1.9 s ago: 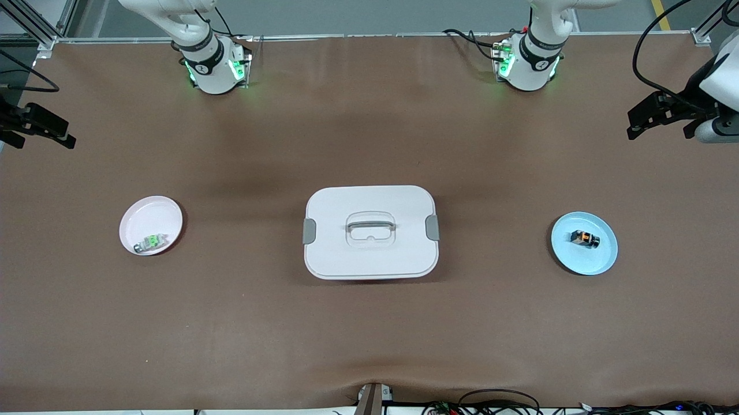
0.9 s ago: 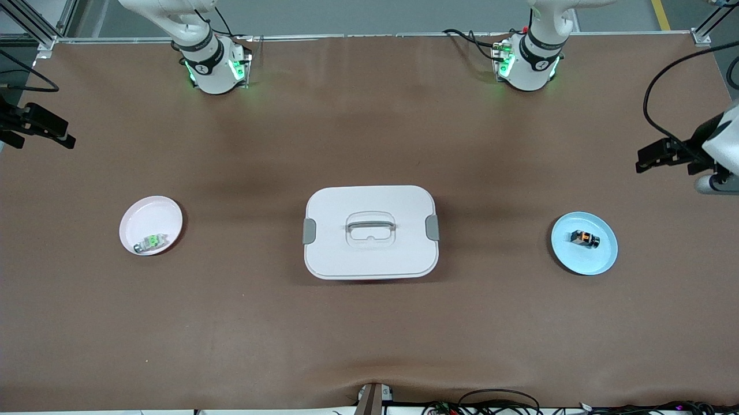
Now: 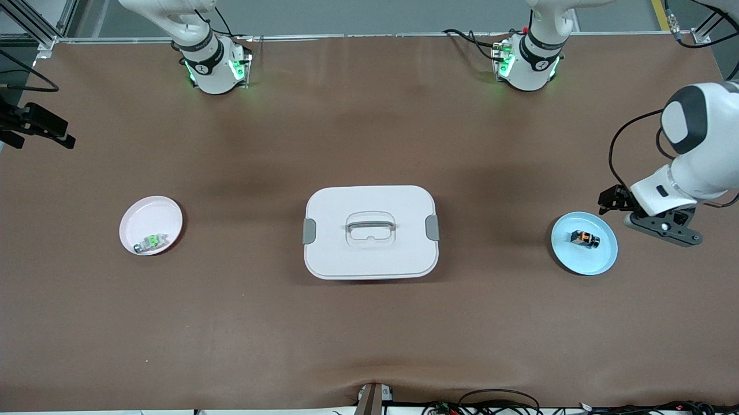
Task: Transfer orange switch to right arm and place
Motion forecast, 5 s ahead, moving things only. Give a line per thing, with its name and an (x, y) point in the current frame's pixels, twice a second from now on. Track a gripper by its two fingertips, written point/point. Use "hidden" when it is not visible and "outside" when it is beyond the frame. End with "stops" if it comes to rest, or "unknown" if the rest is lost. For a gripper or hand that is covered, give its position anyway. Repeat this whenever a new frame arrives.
orange and black switch: (585, 240) (585, 240) (585, 240) (585, 240) (585, 240) (585, 240) (585, 240) (586, 240) (592, 240) (600, 240) (601, 240)
robot's left gripper: (603, 212)/(641, 226) (597, 219)/(631, 236) (589, 225)/(621, 244) (588, 231)/(618, 250) (578, 231)/(608, 246) (575, 233)/(605, 245) (570, 234)/(599, 245) (572, 236)/(593, 244) (580, 239)/(603, 247) (586, 239)/(611, 246) (592, 241)/(616, 248)

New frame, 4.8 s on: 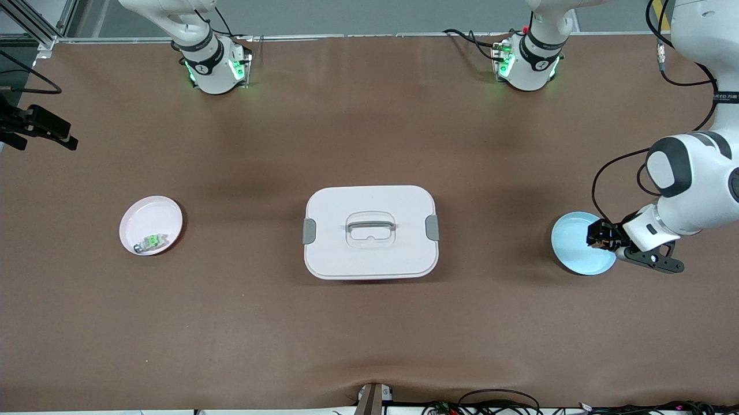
orange and black switch: (602, 241) (599, 239) (585, 225) (548, 203) (497, 183) (443, 160) (419, 148) (400, 147) (389, 144) (382, 141) (376, 137)
robot's left gripper: (590, 241)/(615, 248) (588, 238)/(613, 245) (574, 225)/(600, 231) (539, 205)/(566, 206) (489, 185)/(514, 175) (435, 165)/(455, 146) (409, 154)/(428, 133) (383, 151)/(401, 129) (375, 150)/(391, 127) (371, 147)/(387, 124) (367, 143)/(383, 120)
robot's right gripper: (27, 146)/(75, 146) (32, 148)/(79, 147) (91, 159)/(130, 154) (164, 157)/(196, 158) (223, 155)/(252, 160) (290, 149)/(316, 155) (325, 137)/(346, 143) (342, 128)/(364, 133) (357, 126)/(380, 129) (369, 133)/(393, 137) (370, 135)/(392, 140)

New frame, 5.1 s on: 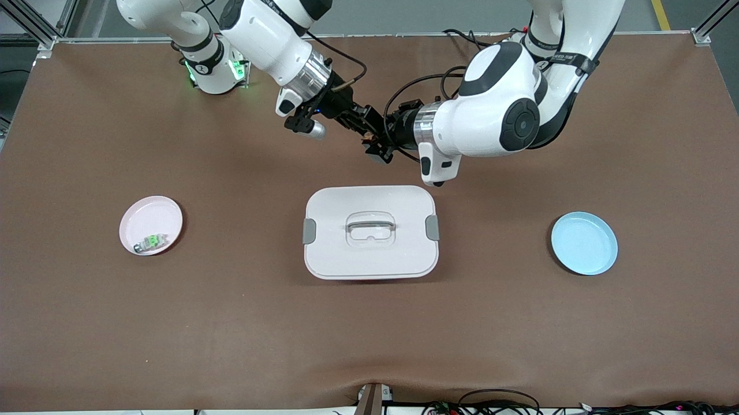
orange and black switch: (374, 136) (374, 135) (374, 135) (370, 135) (348, 139) (313, 145) (254, 157) (196, 169) (144, 186) (117, 212) (110, 227)
robot's left gripper: (366, 143)/(383, 120) (366, 143)/(383, 120) (366, 143)/(383, 120) (363, 146)/(386, 116) (369, 153)/(392, 122) (408, 178)/(430, 147) (485, 196)/(512, 168) (558, 214)/(597, 193) (592, 203)/(639, 190) (626, 168)/(680, 165) (629, 143)/(682, 141)
robot's right gripper: (372, 137)/(391, 141) (378, 140)/(388, 142) (378, 140)/(388, 142) (376, 142)/(386, 144) (366, 143)/(376, 146) (316, 142)/(329, 144) (249, 152)/(263, 148) (186, 170)/(202, 161) (133, 192)/(145, 179) (113, 220)/(122, 206) (113, 238)/(120, 225)

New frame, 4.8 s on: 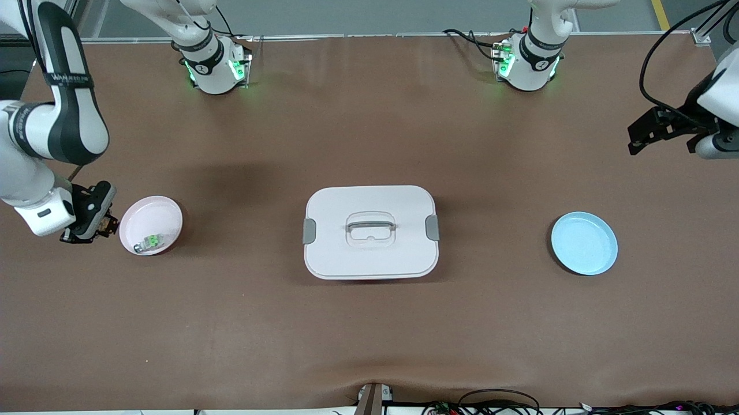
orange and black switch: (106, 227) (115, 227) (123, 226) (131, 221) (142, 216) (148, 214) stops
robot's right gripper: (104, 235)/(112, 221) (122, 239)/(129, 226) (130, 230)/(135, 218) (134, 225)/(139, 213) (143, 222)/(147, 210) (148, 220)/(152, 209) (151, 220)/(155, 208) (147, 228)/(155, 202) (134, 235)/(149, 208) (124, 233)/(153, 215) (121, 231)/(154, 228)

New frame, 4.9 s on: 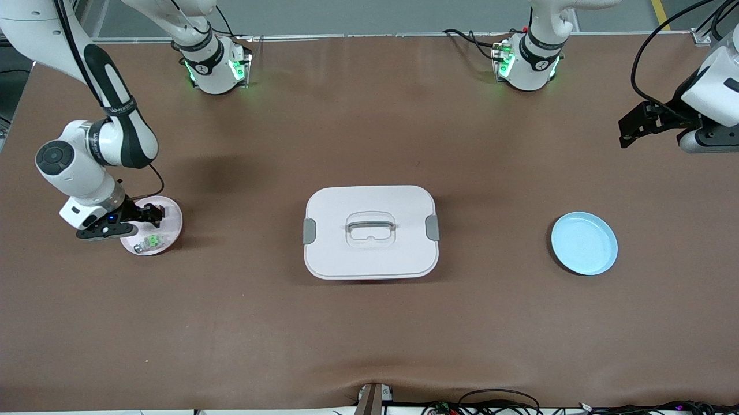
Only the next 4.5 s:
robot's right gripper: (122, 230)/(155, 225) (115, 237)/(149, 235) (98, 246)/(135, 244) (82, 256)/(121, 258) (69, 233)/(110, 241) (44, 202)/(88, 206) (25, 179)/(71, 182) outside/(48, 163) (2, 153)/(52, 156) (6, 151)/(55, 154)

